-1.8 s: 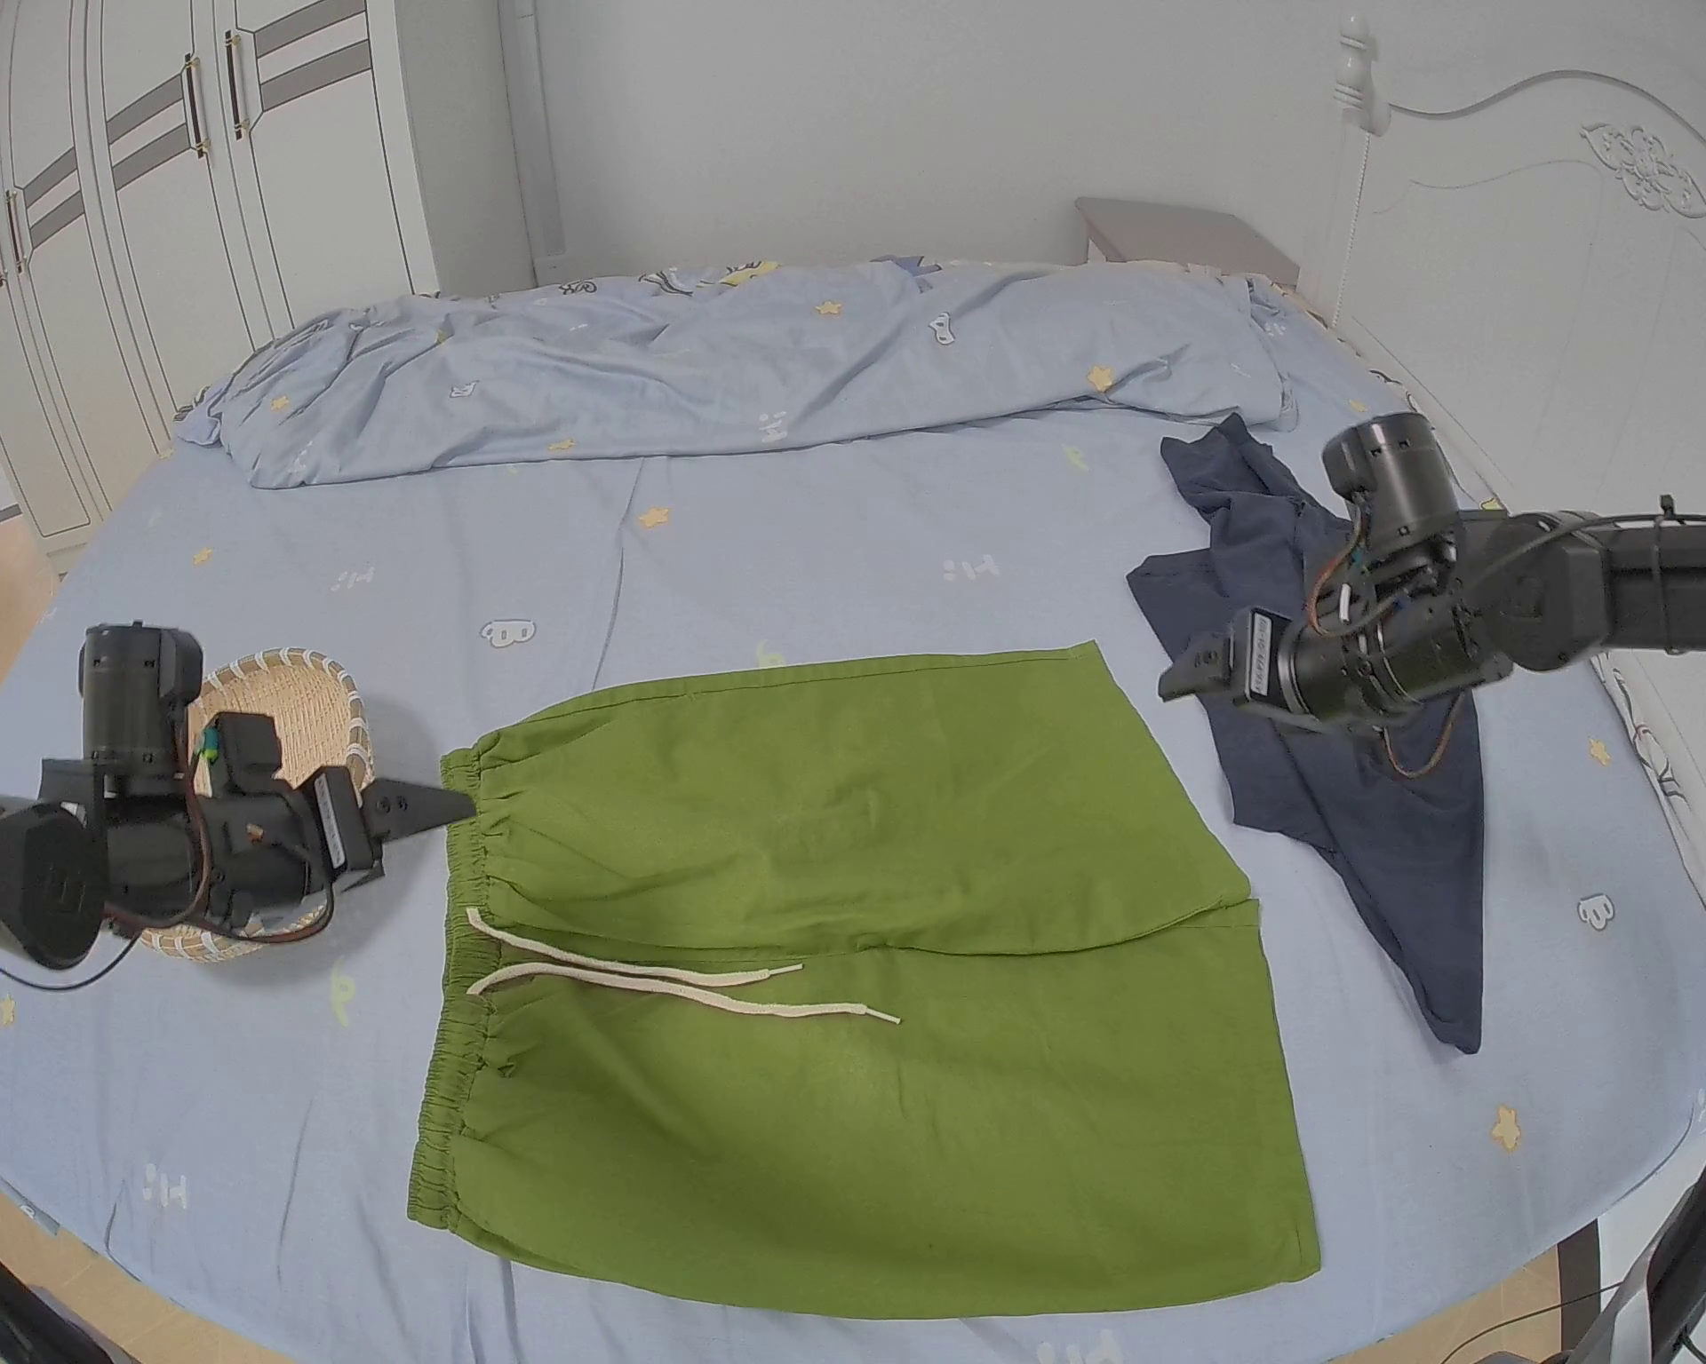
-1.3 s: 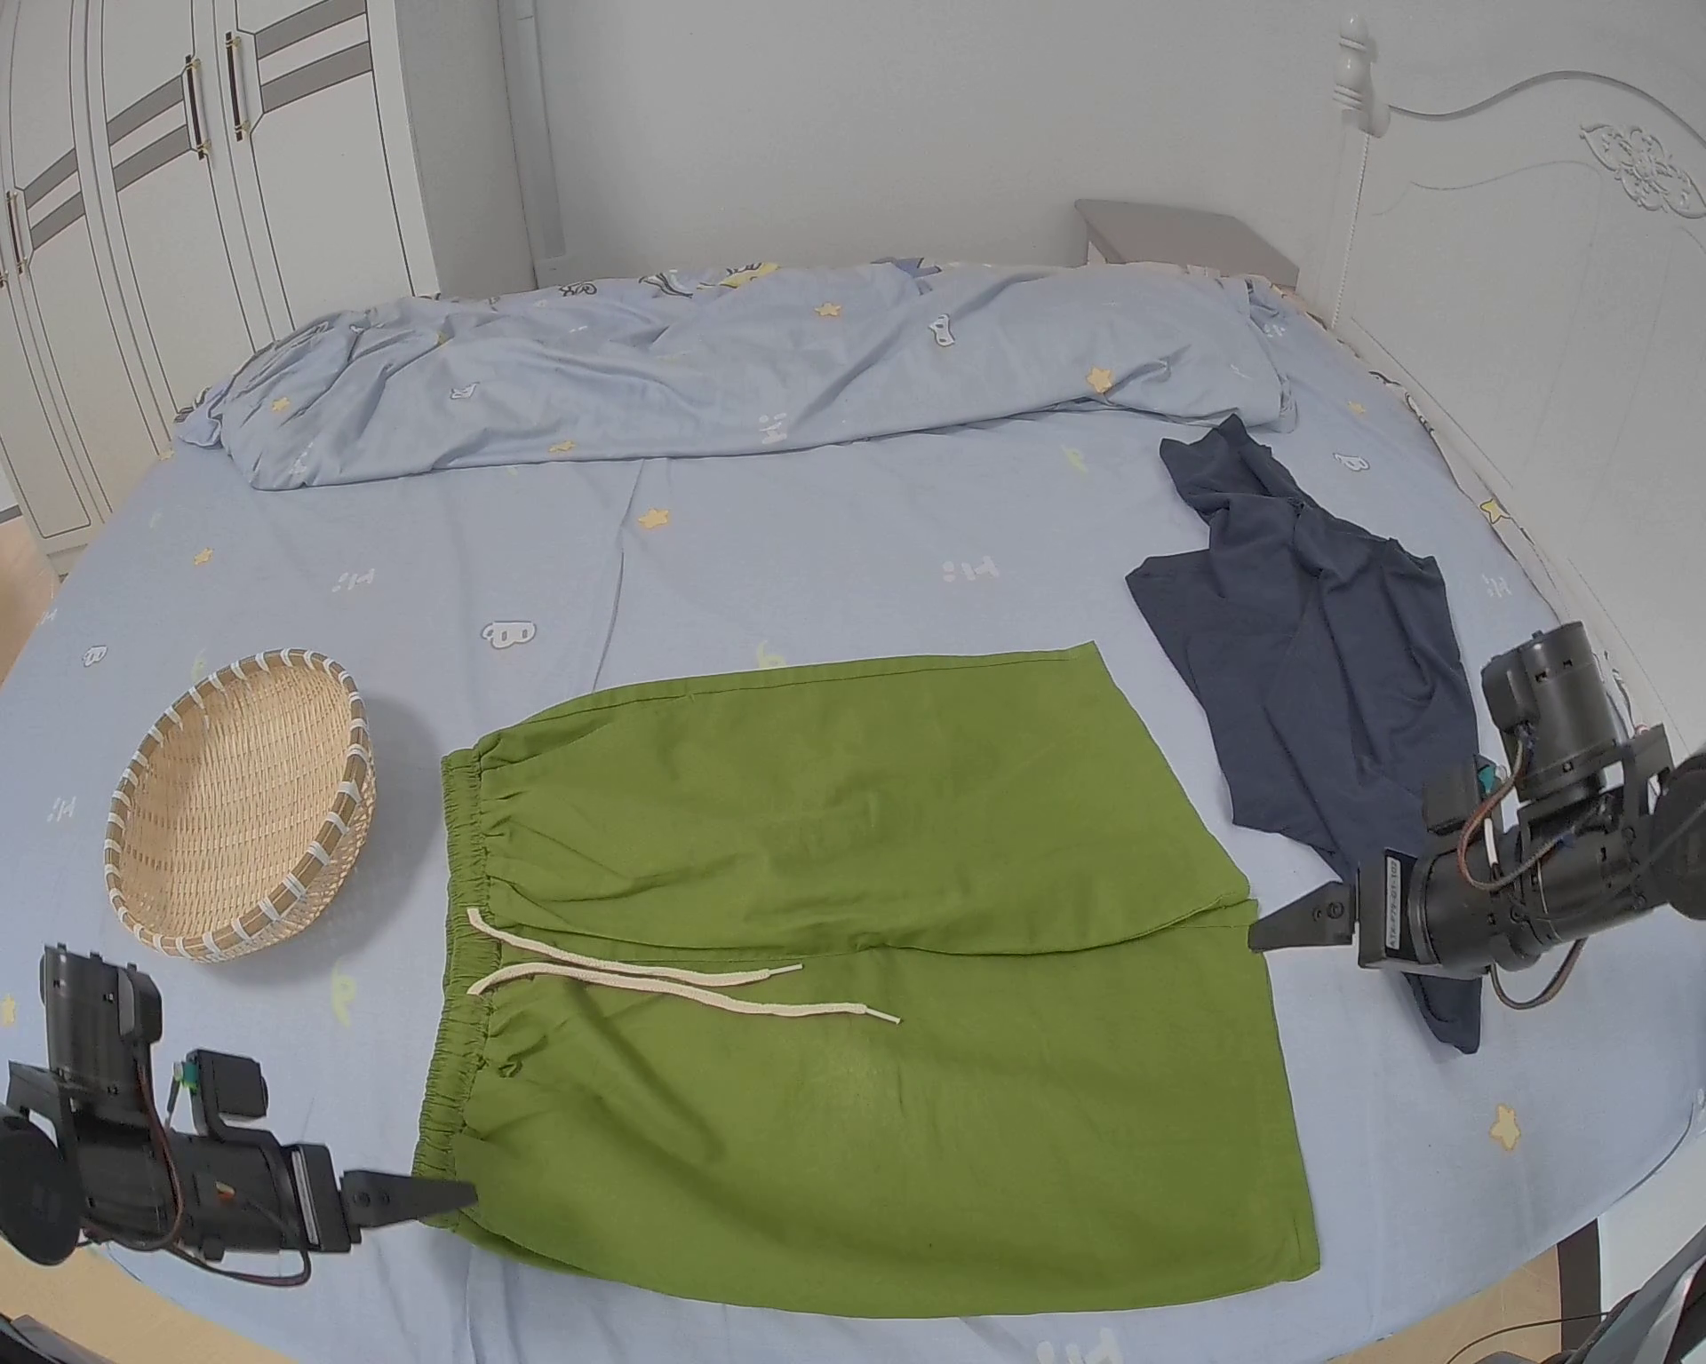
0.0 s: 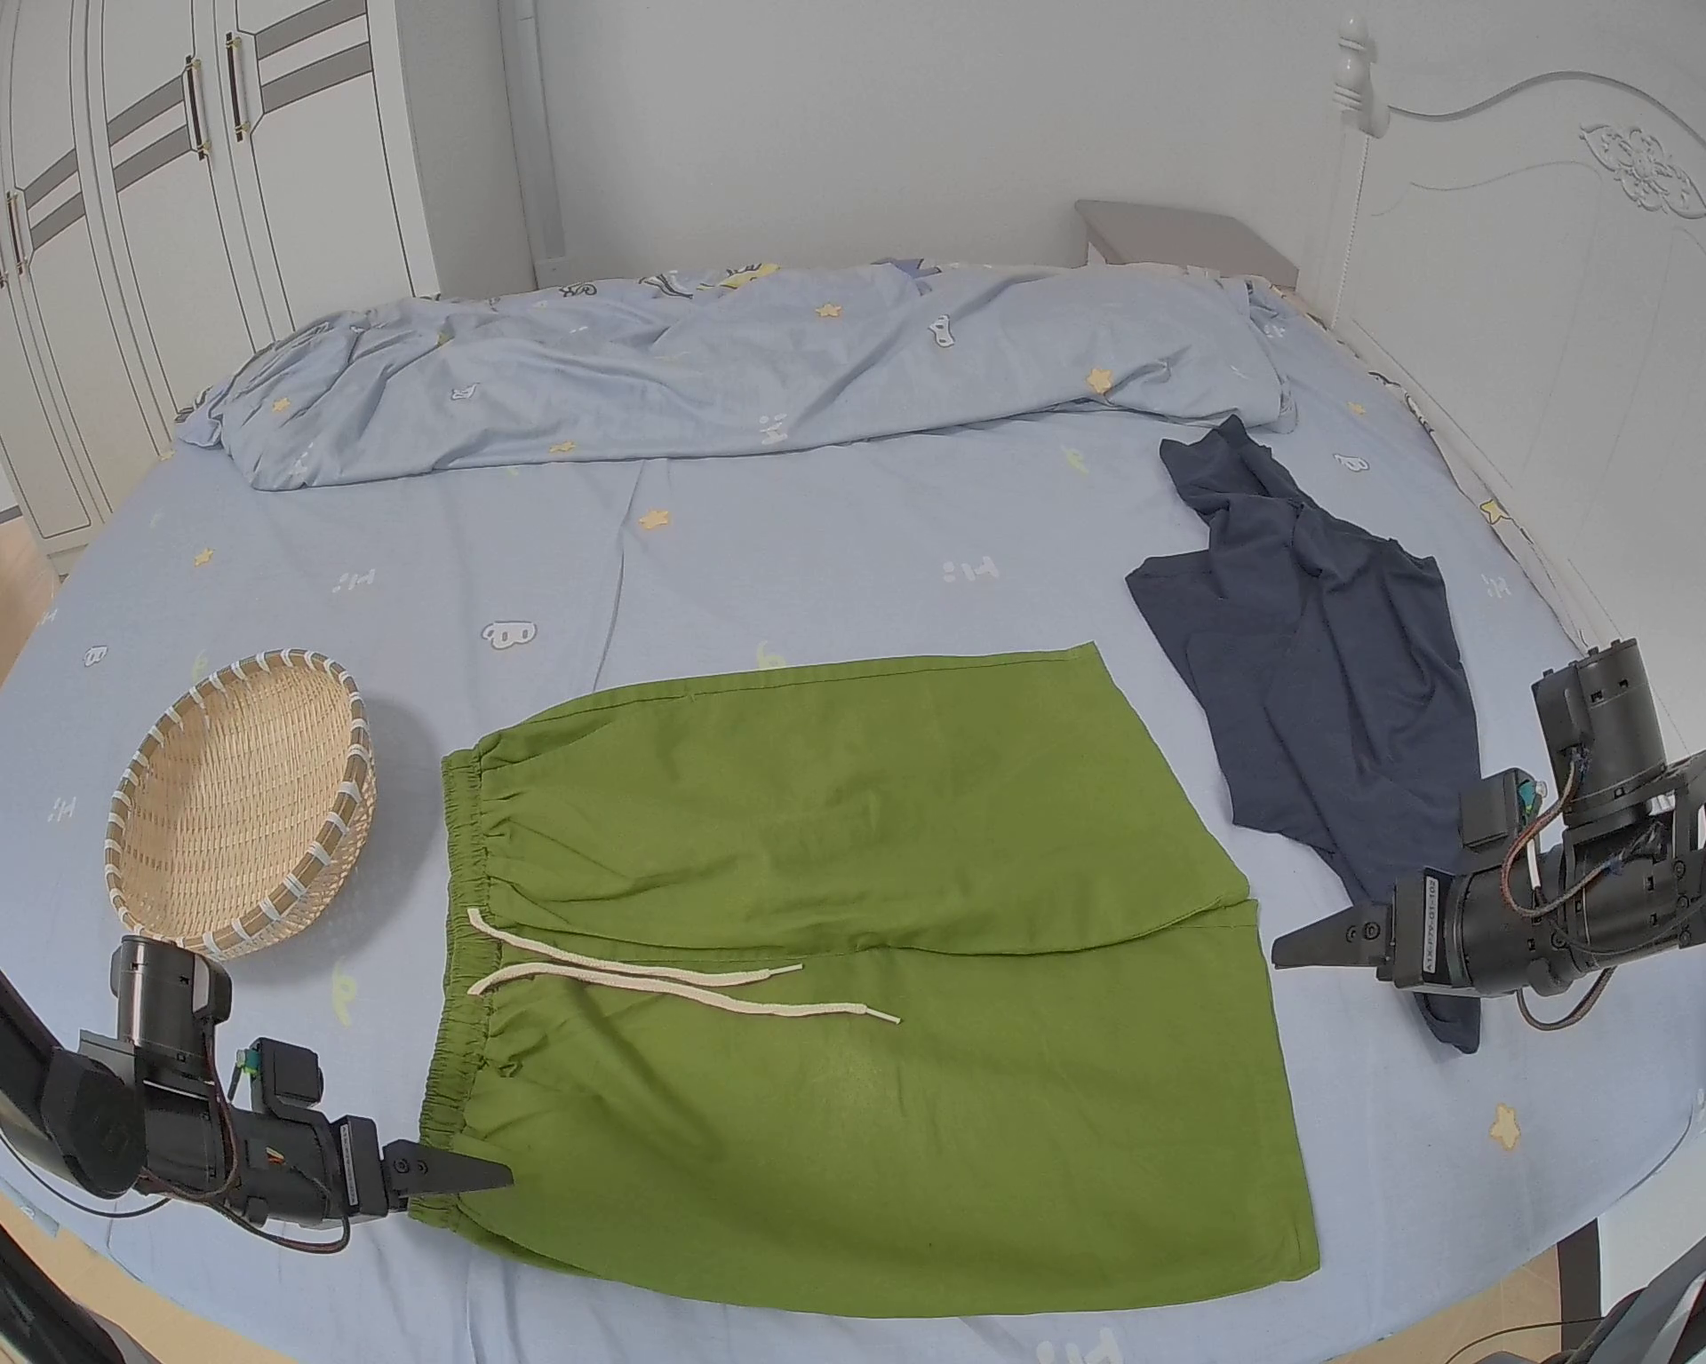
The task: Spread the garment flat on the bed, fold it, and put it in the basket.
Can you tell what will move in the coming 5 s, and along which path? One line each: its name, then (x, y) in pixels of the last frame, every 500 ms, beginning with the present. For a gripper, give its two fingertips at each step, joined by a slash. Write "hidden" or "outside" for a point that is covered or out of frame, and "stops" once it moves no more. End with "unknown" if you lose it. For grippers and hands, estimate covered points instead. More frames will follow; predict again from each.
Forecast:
robot's left gripper: (429, 1192)/(506, 1175) (443, 1201)/(513, 1176) (443, 1198)/(498, 1166) (449, 1188)/(454, 1184) (393, 1183)/(399, 1180) (393, 1187)/(398, 1185) (396, 1188)/(401, 1185) (397, 1190)/(403, 1187) (393, 1185)/(398, 1182) (368, 1194)/(374, 1192) (361, 1199)/(367, 1197)
robot's right gripper: (1279, 953)/(1381, 968) (1279, 954)/(1381, 970) (1278, 956)/(1381, 972) (1278, 961)/(1381, 976) (1252, 1100)/(1343, 1098) (1202, 1241)/(1284, 1219) (1177, 1308)/(1257, 1282) (1161, 1307)/(1240, 1284) (1230, 1311)/(1235, 1308) (1255, 1348)/(1260, 1345) (1259, 1291)/(1265, 1288)

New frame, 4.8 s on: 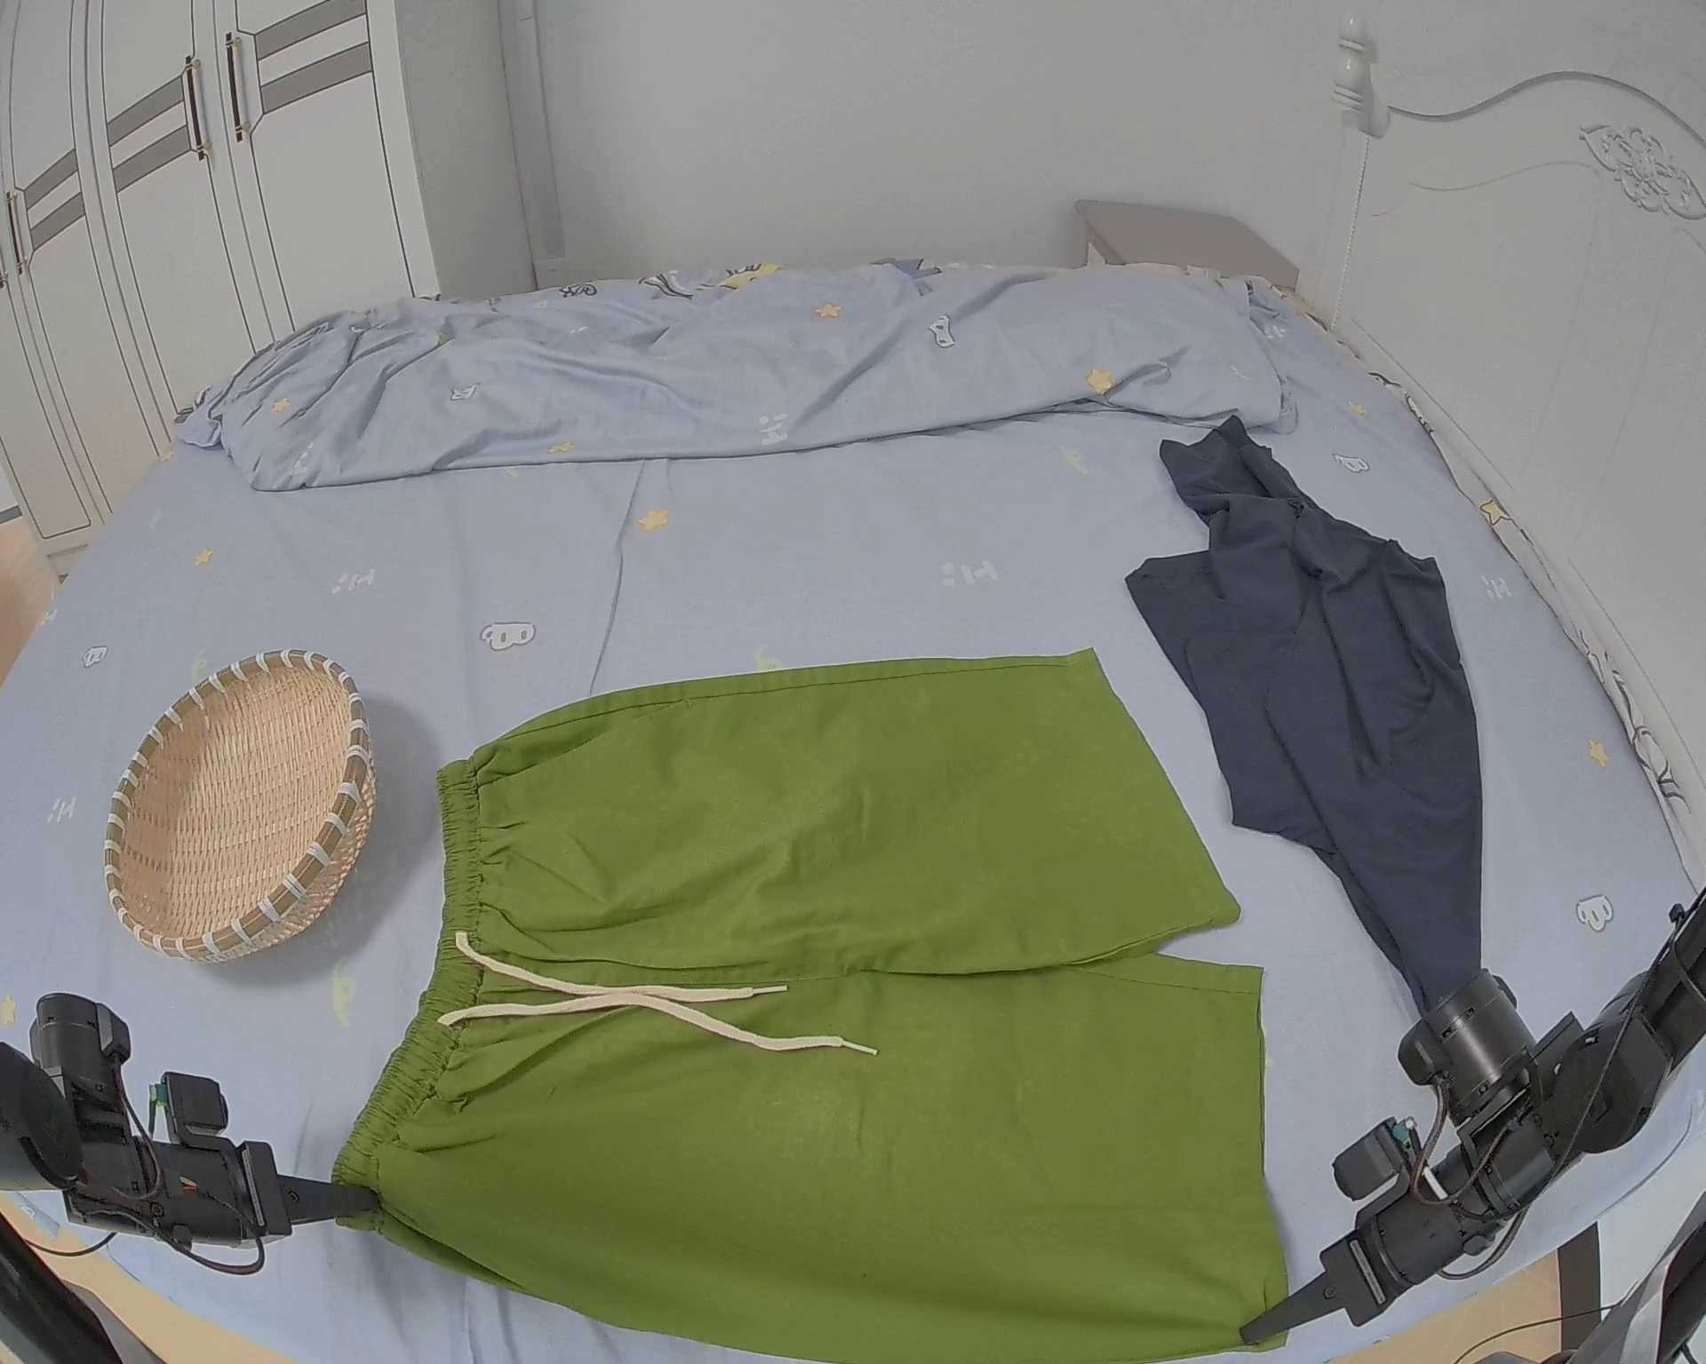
green drawstring shorts: (837, 1012) (813, 962) (819, 852) (835, 786) (834, 789) (821, 815) (832, 820) (858, 801) (840, 769) (824, 781) (819, 791)
robot's left gripper: (364, 1198)/(370, 1196) (332, 1144)/(337, 1141) (285, 878)/(288, 871) (348, 736)/(355, 727) (386, 722)/(393, 714) (395, 732)/(402, 724) (397, 736)/(404, 728) (398, 740)/(405, 732) (400, 710)/(407, 702) (427, 703)/(434, 696) (436, 709)/(442, 702)
robot's right gripper: (1255, 1335)/(1260, 1332) (1270, 1134)/(1276, 1132) (1253, 746)/(1261, 747) (1197, 564)/(1206, 567) (1180, 581)/(1188, 583) (1121, 736)/(1131, 735) (1150, 702)/(1161, 703) (1184, 606)/(1195, 608) (1188, 561)/(1196, 563) (1168, 616)/(1176, 617) (1165, 627)/(1173, 629)

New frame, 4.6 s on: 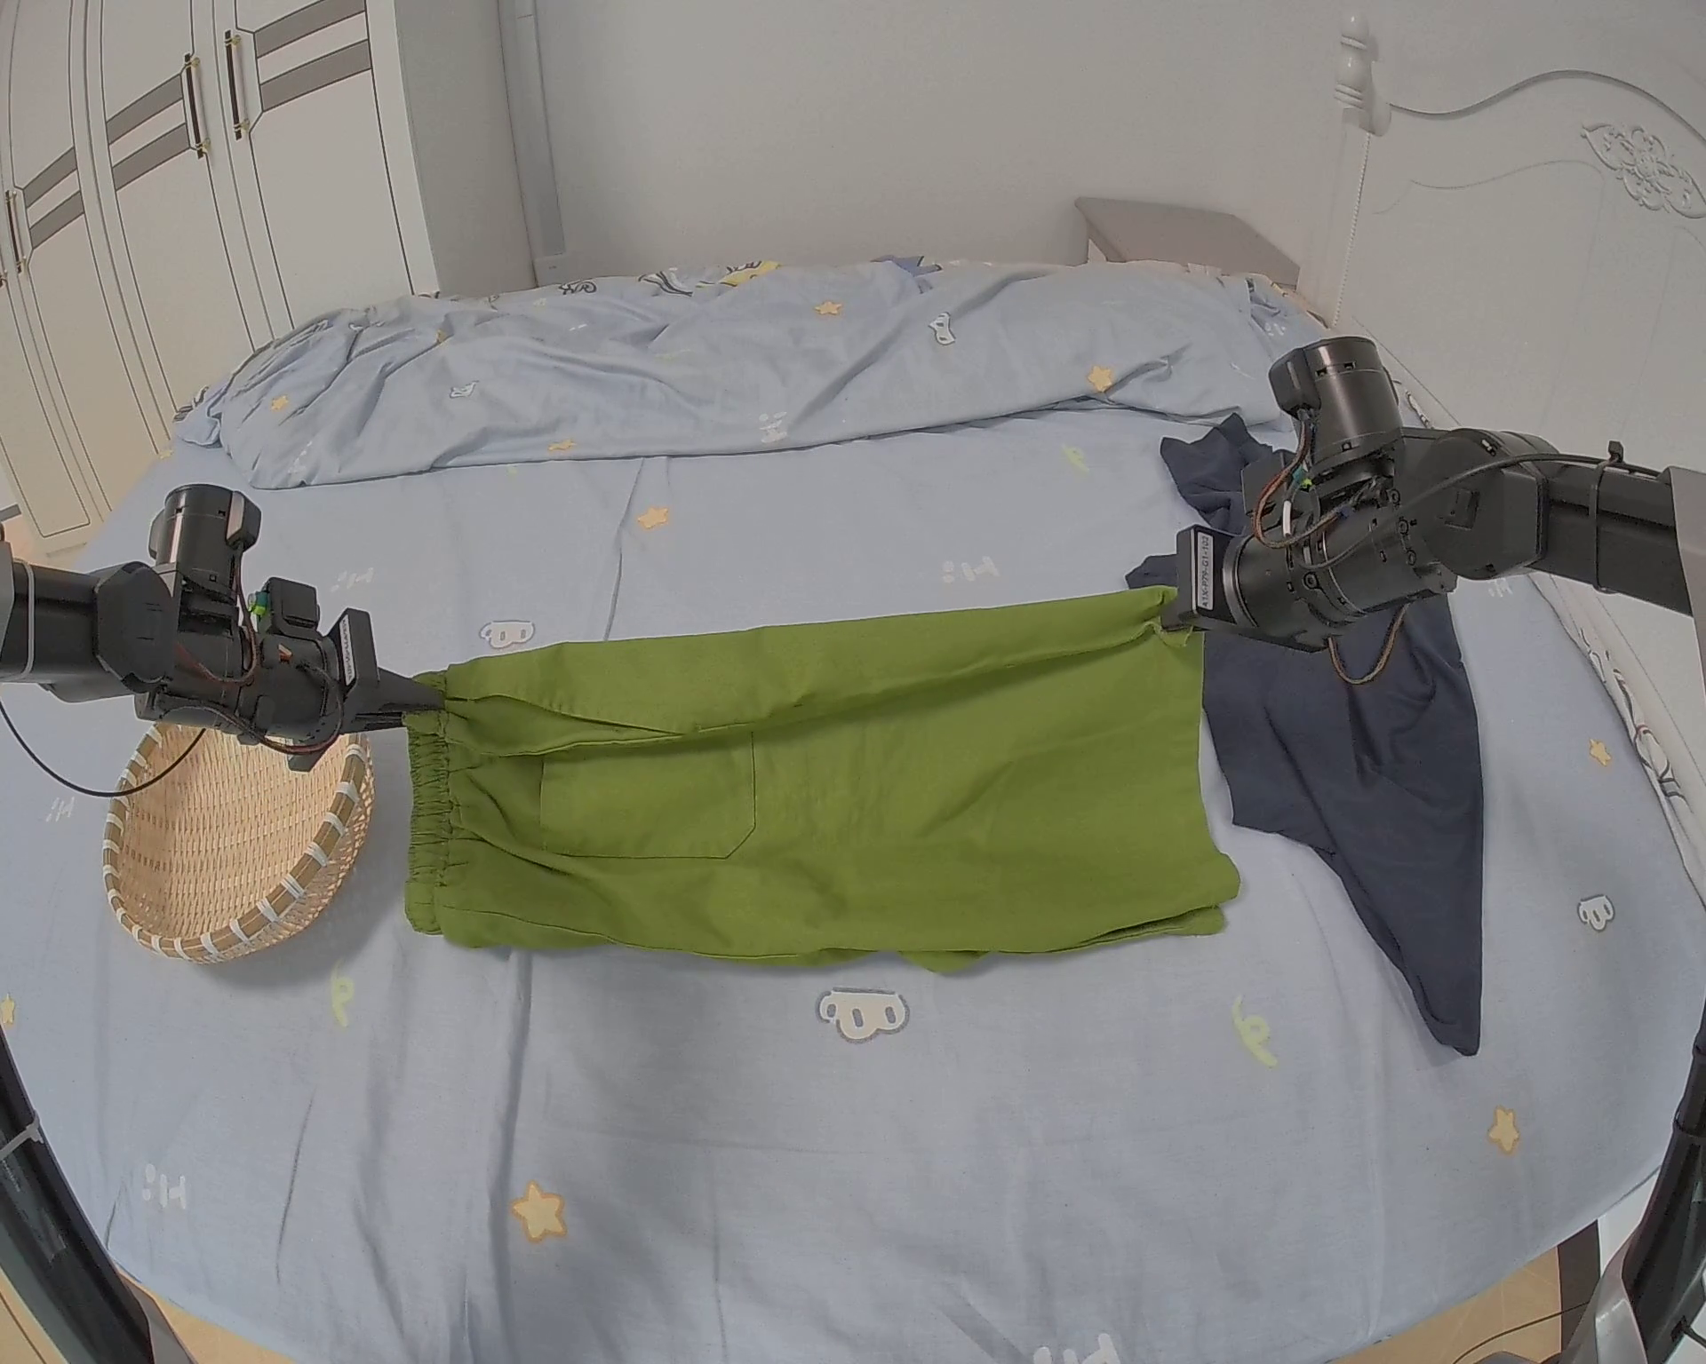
robot's left gripper: (431, 706)/(438, 699) (436, 711)/(443, 705) (433, 746)/(440, 739) (432, 758)/(439, 751) (418, 777)/(482, 717) (451, 720)/(518, 641) (464, 707)/(521, 618) (422, 773)/(494, 698) (415, 851)/(490, 796) (442, 874)/(516, 820) (470, 886)/(526, 816)
robot's right gripper: (1168, 620)/(1176, 622) (1163, 635)/(1171, 637) (1145, 675)/(1153, 676) (1134, 693)/(1142, 695) (1071, 712)/(1175, 727) (1065, 708)/(1173, 730) (1102, 646)/(1209, 686) (1177, 675)/(1271, 722) (1238, 681)/(1318, 737) stops

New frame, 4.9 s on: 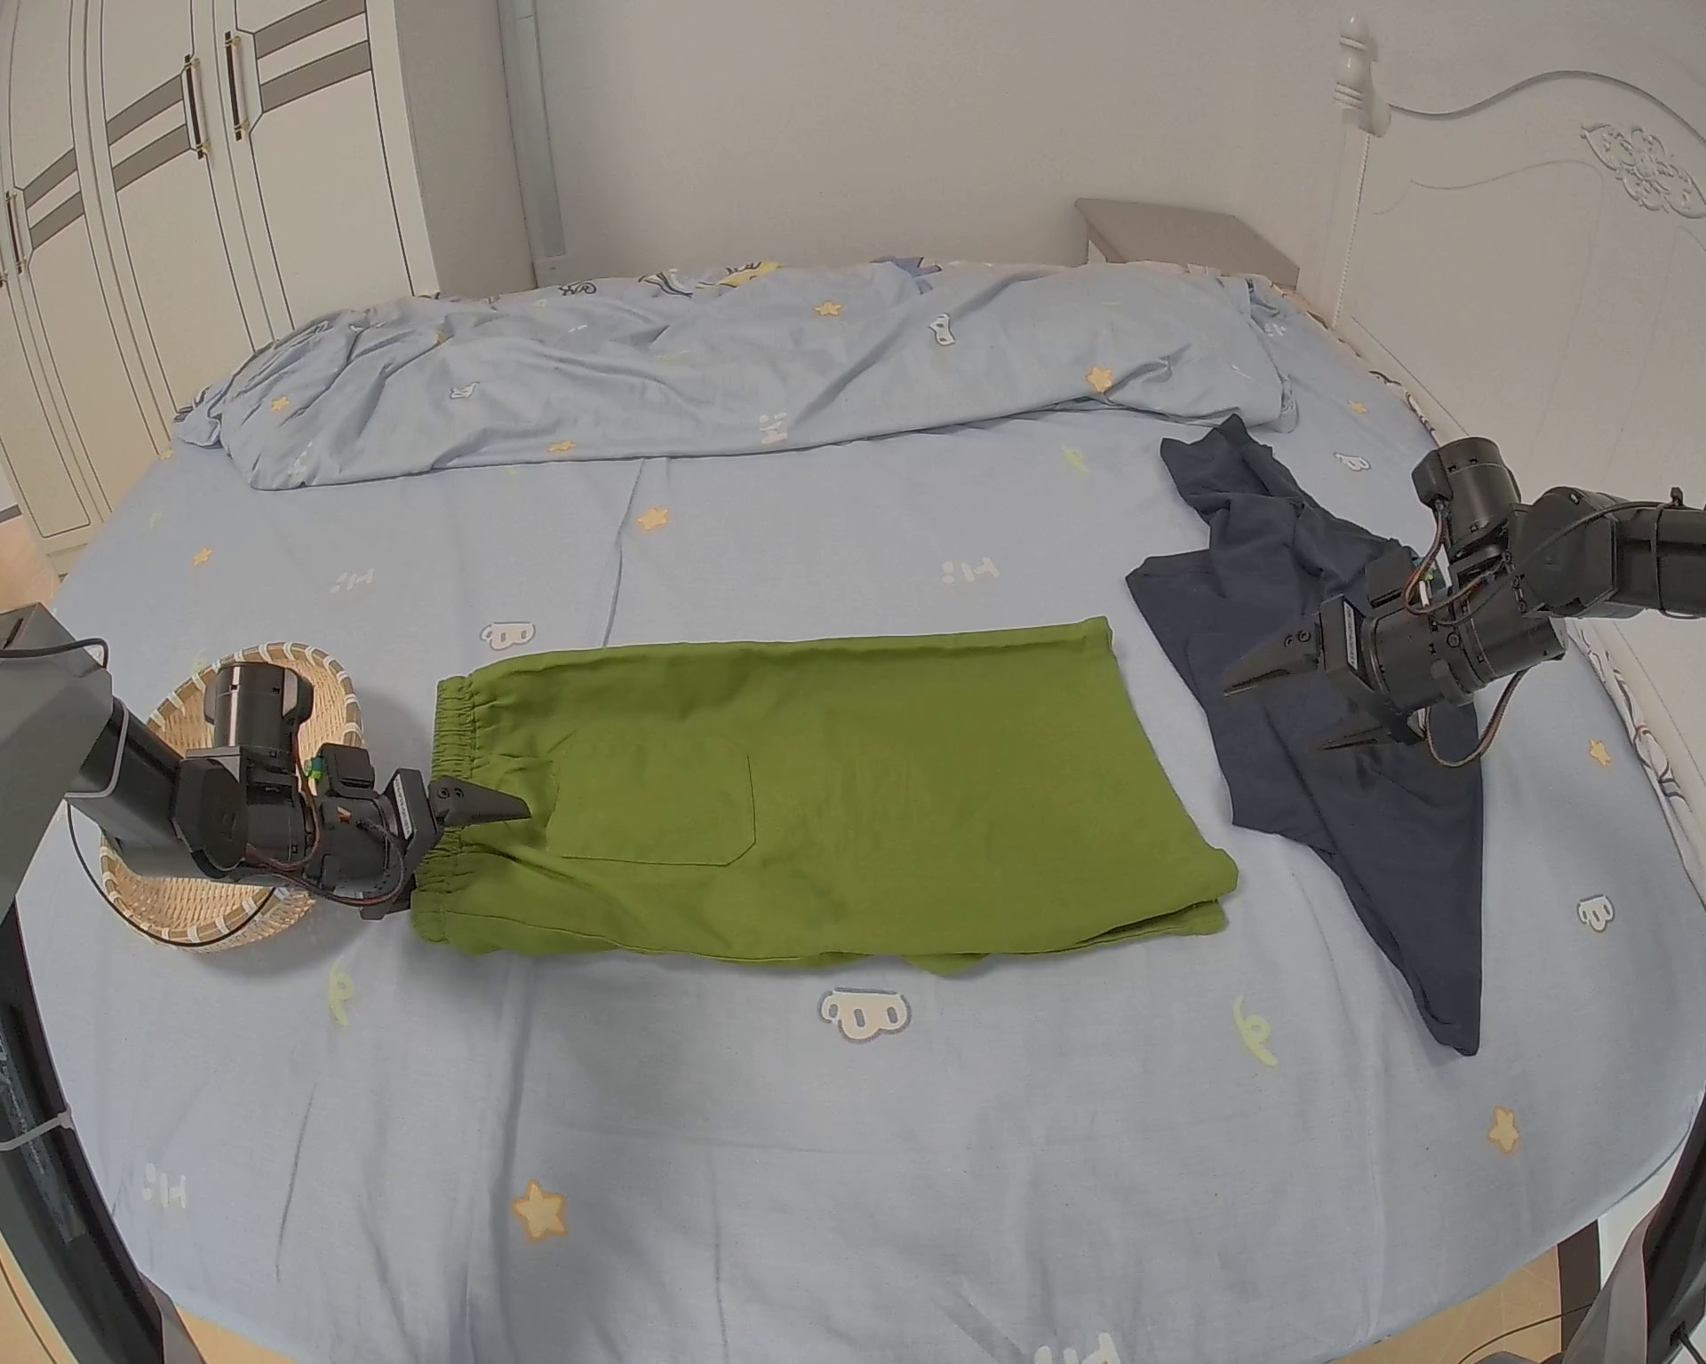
green drawstring shorts: (805, 799) (802, 798) (799, 797) (796, 797) (793, 799) (792, 800) (791, 802) (789, 800) (785, 850) (782, 972) (769, 1023)
robot's left gripper: (471, 883)/(529, 814) (468, 889)/(522, 819) (478, 863)/(485, 852) (465, 825)/(473, 815) (458, 826)/(467, 817) (459, 826)/(468, 816) (461, 828)/(470, 818) (458, 828)/(467, 818) (416, 877)/(425, 871) (372, 945)/(382, 940) (346, 1013)/(356, 1010)
robot's right gripper: (1228, 686)/(1309, 741) (1227, 690)/(1308, 745) (1227, 693)/(1308, 747) (1234, 728)/(1316, 777) (1177, 811)/(1257, 852) (1138, 857)/(1216, 899) (1141, 878)/(1191, 908) (1171, 896)/(1179, 901) (1223, 905)/(1231, 909) (1252, 1089)/(1260, 1091) (1232, 1207)/(1241, 1207)

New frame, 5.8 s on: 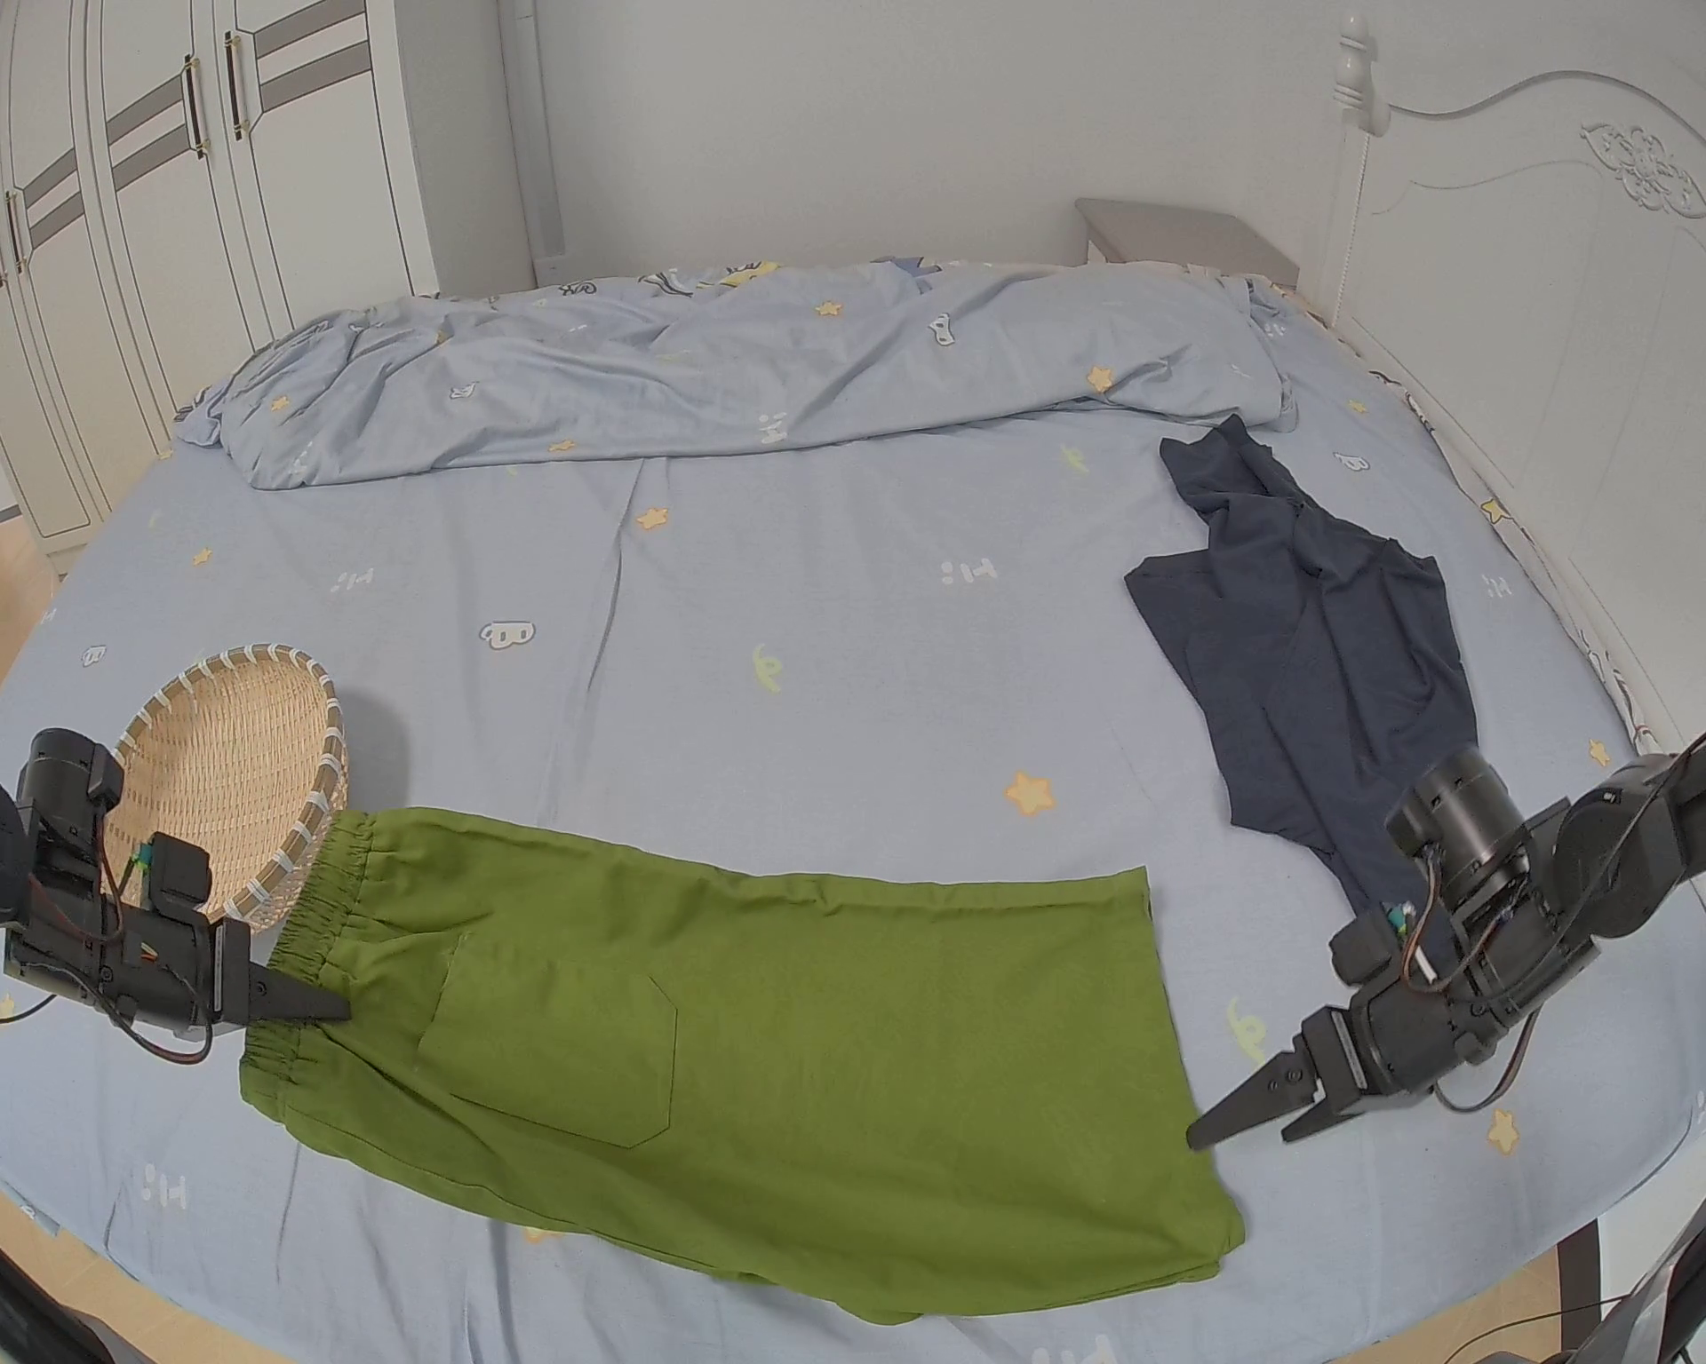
green drawstring shorts: (746, 1071) (736, 1073) (726, 1075) (756, 1067) (834, 1071) (882, 1085) (900, 1096) (912, 1114) stops
robot's left gripper: (336, 1009)/(346, 1007) (251, 978)/(262, 977) (313, 970)/(327, 970) (461, 951)/(479, 960) (735, 963)/(761, 972) (906, 1046)/(936, 1055) (991, 1052)/(1020, 1058) (1020, 1032)/(1222, 1034) (885, 974)/(1051, 920) (645, 1033)/(737, 996) (700, 1109)/(796, 1087)
robot's right gripper: (1194, 1144)/(1285, 1137) (1253, 966)/(1348, 977) (1258, 959)/(1353, 970) (1262, 961)/(1357, 972) (1264, 959)/(1359, 971) (1262, 964)/(1357, 976) (1260, 970)/(1355, 981) (1258, 974)/(1354, 985) (1258, 974)/(1354, 984) (1268, 960)/(1362, 968) (1269, 958)/(1363, 966)

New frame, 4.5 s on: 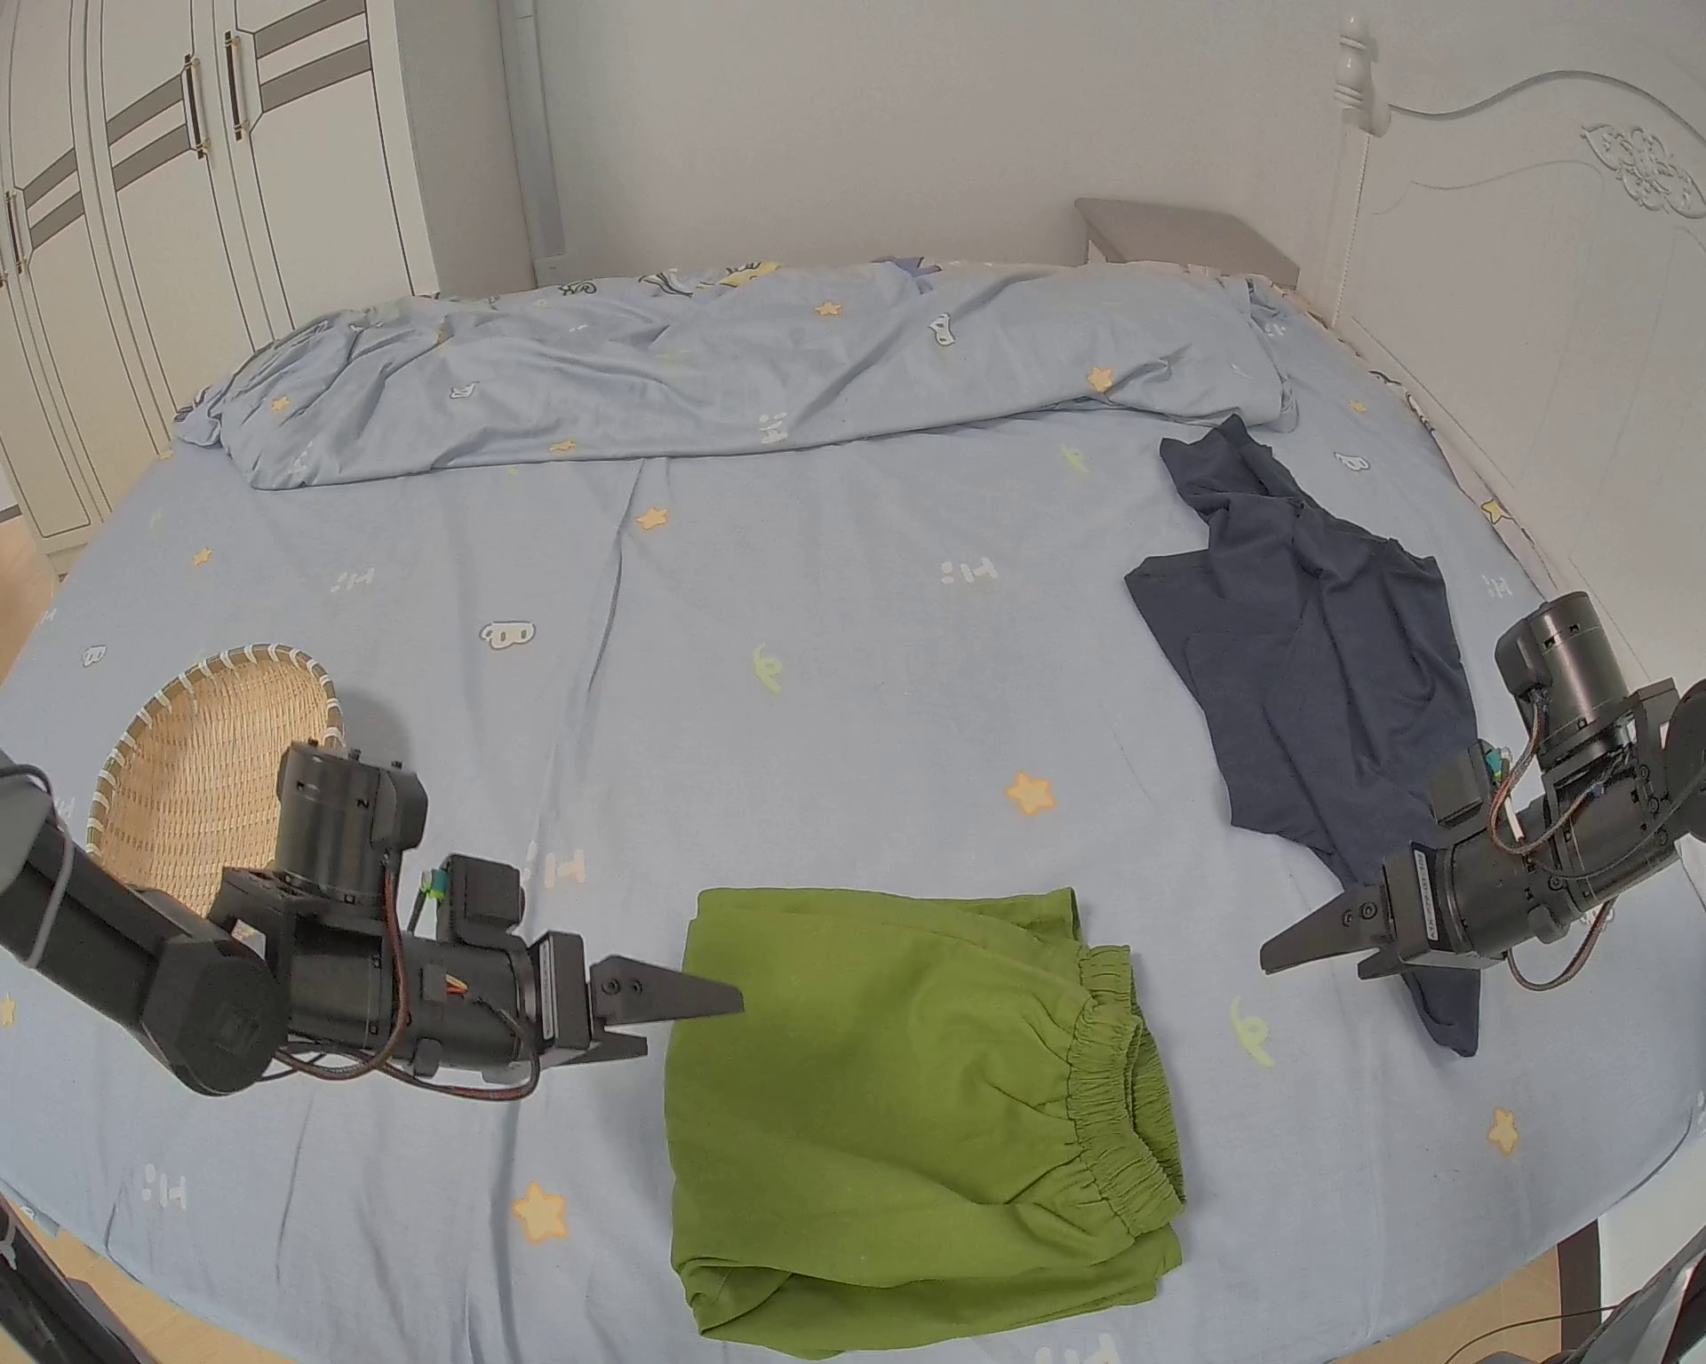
green drawstring shorts: (914, 1116) (916, 1116) (915, 1114) (884, 1093) (758, 1040) (632, 988) (637, 992) (651, 1001) (666, 917) (556, 782) (474, 711)
woven wicker basket: (216, 797) (216, 797) (216, 797) (216, 797) (219, 797) (221, 797) (303, 806) (394, 816) (426, 820) stops
robot's left gripper: (645, 1033)/(737, 996) (700, 1109)/(796, 1087) (781, 1123)/(873, 1105) (793, 1064)/(802, 1062) (663, 941)/(671, 936) (590, 928)/(599, 925) (616, 937)/(625, 935) (639, 966)/(649, 965) (648, 891)/(658, 898) (521, 692)/(530, 696) (406, 567)/(414, 567)

